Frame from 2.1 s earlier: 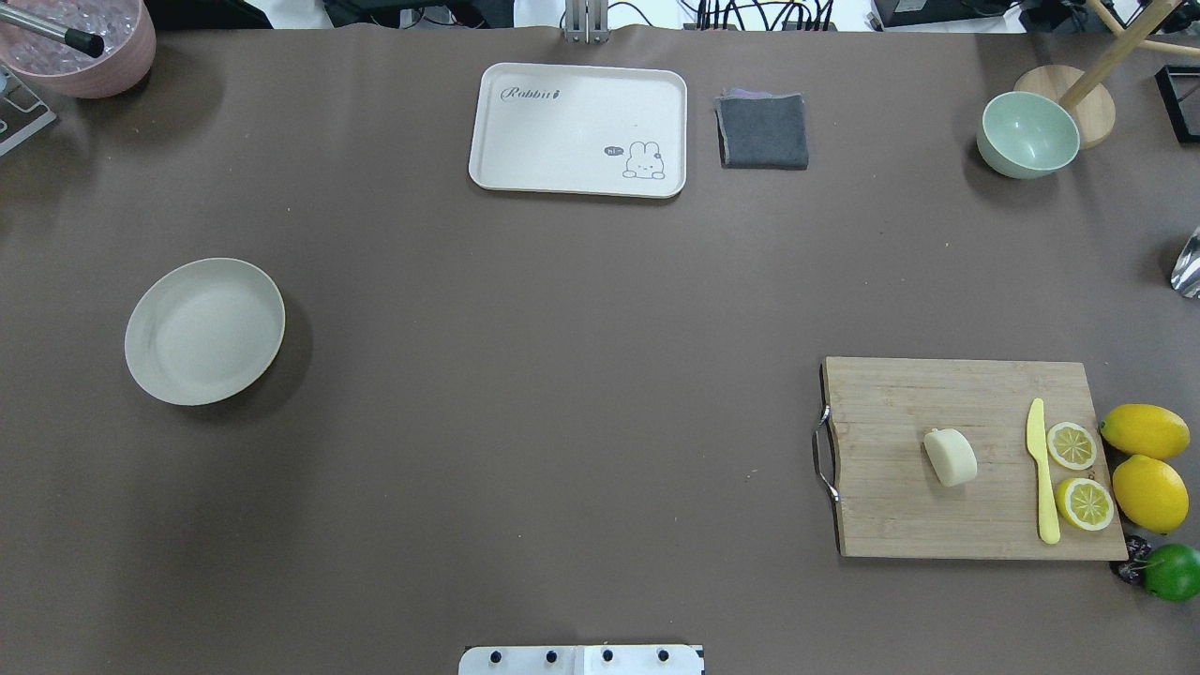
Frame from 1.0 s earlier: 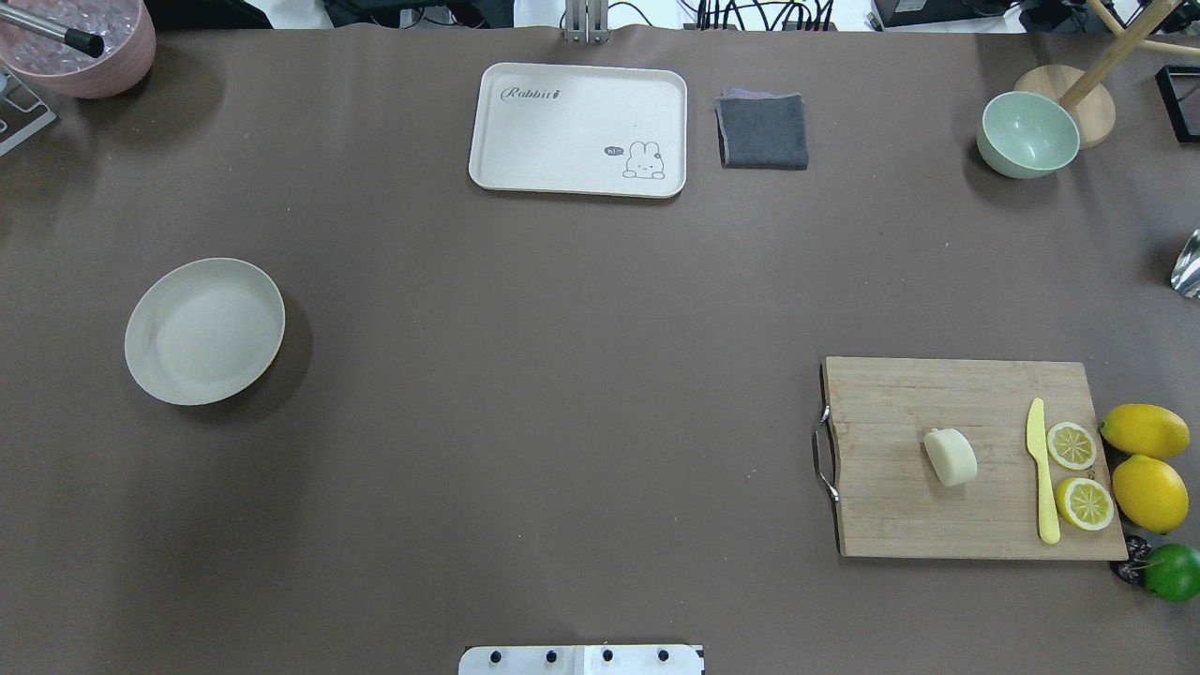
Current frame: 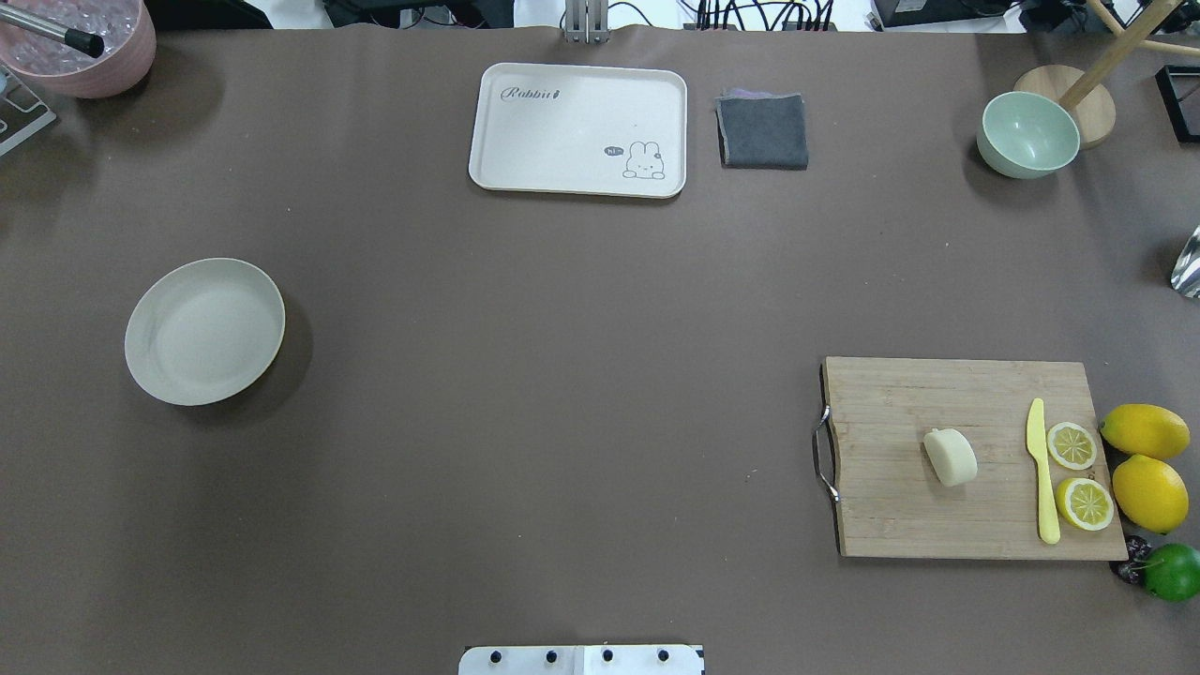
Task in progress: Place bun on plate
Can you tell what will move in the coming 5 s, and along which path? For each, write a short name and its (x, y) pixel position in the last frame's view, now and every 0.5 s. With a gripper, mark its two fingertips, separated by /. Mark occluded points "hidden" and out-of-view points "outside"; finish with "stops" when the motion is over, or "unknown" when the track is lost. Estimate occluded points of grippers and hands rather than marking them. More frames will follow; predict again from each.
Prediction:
round cream plate: (204, 330) (204, 330) (204, 330) (204, 330) (204, 330) (204, 330) (205, 332) (225, 319) (322, 282) (526, 292) (598, 352)
robot's left gripper: outside outside outside/(57, 248) (79, 289)/(134, 297) (97, 315)/(141, 322) (114, 331)/(142, 336) (131, 336)/(138, 337) (154, 322)/(155, 322) (282, 283)/(284, 282) (447, 324)/(449, 324) (516, 393)/(517, 392)
robot's right gripper: outside outside outside (1178, 248)/outside (1177, 246)/outside (1177, 246)/outside (1177, 246)/outside (1176, 246)/outside (1176, 245)/outside (1175, 245)/outside (1161, 252)/outside

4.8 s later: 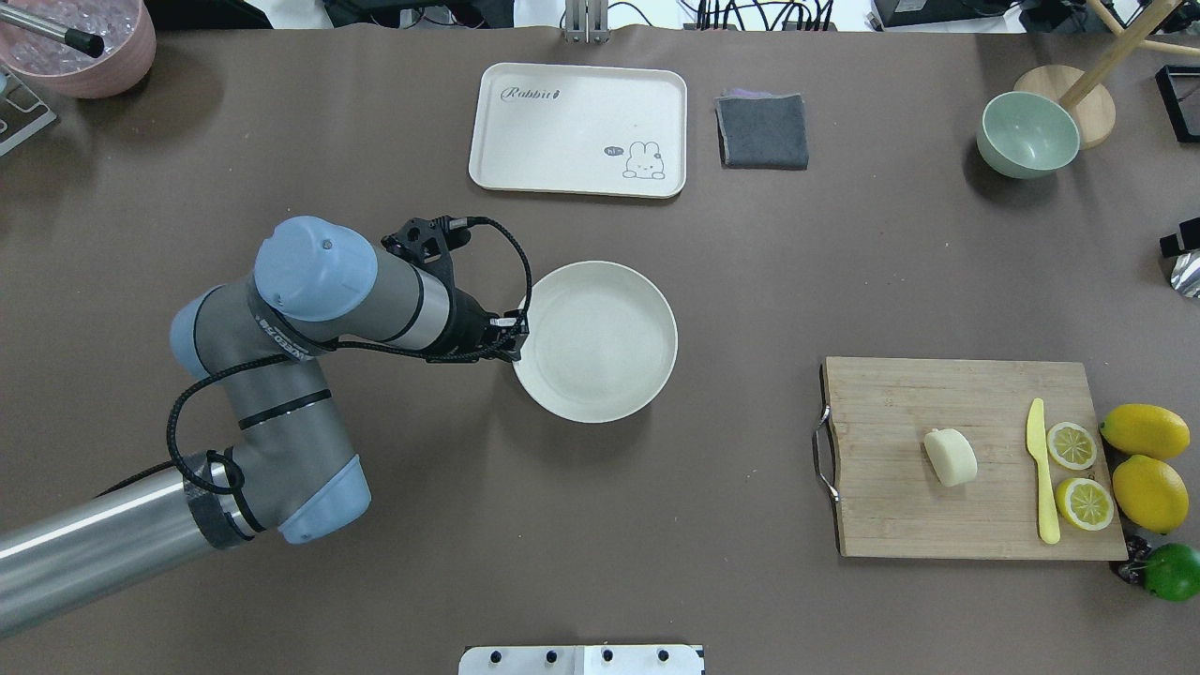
round cream plate: (594, 341) (606, 374) (611, 384) stops
small white bun: (951, 456) (951, 456) (951, 456) (951, 456) (951, 456) (951, 456) (951, 456) (951, 456) (951, 456) (949, 456) (921, 440)
robot's left gripper: (505, 371)/(507, 371) (523, 413)/(527, 412) (469, 351)/(514, 340) (254, 216)/(331, 202) outside/(69, 125) outside outside outside stops
robot's right gripper: (1168, 248)/outside (1148, 259)/outside (1059, 278)/(1134, 278) (946, 337)/(1021, 341) (901, 389)/(975, 387) (912, 429)/(984, 418) (940, 446)/(1008, 433) (932, 449)/(998, 437) (925, 457)/(991, 444) (925, 465)/(985, 453) (930, 458)/(943, 456)

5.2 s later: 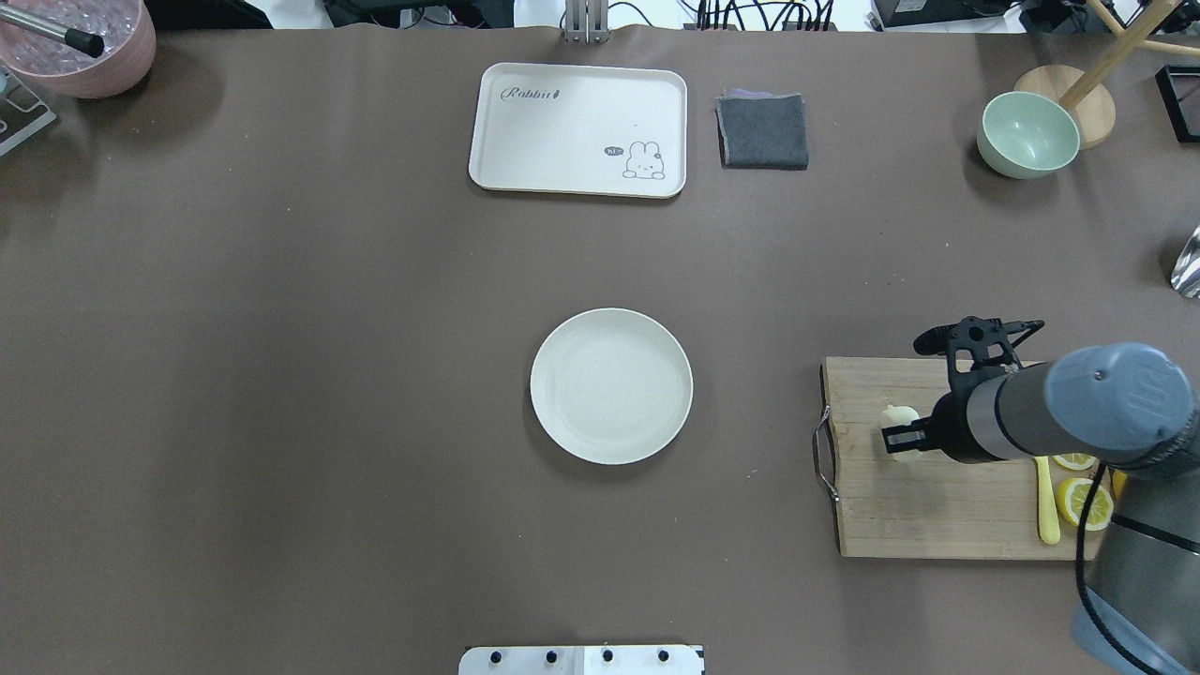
small white bun: (906, 431) (762, 372) (642, 345) (623, 366) (621, 377) (651, 392) stops
robot's right gripper: (896, 440)/(903, 439) (759, 377)/(768, 377) (630, 354)/(638, 354) (590, 375)/(633, 377) (573, 375)/(645, 377) (583, 349)/(657, 350) (665, 293)/(741, 292) (817, 197)/(897, 190) (1111, 196)/(1193, 187) outside outside

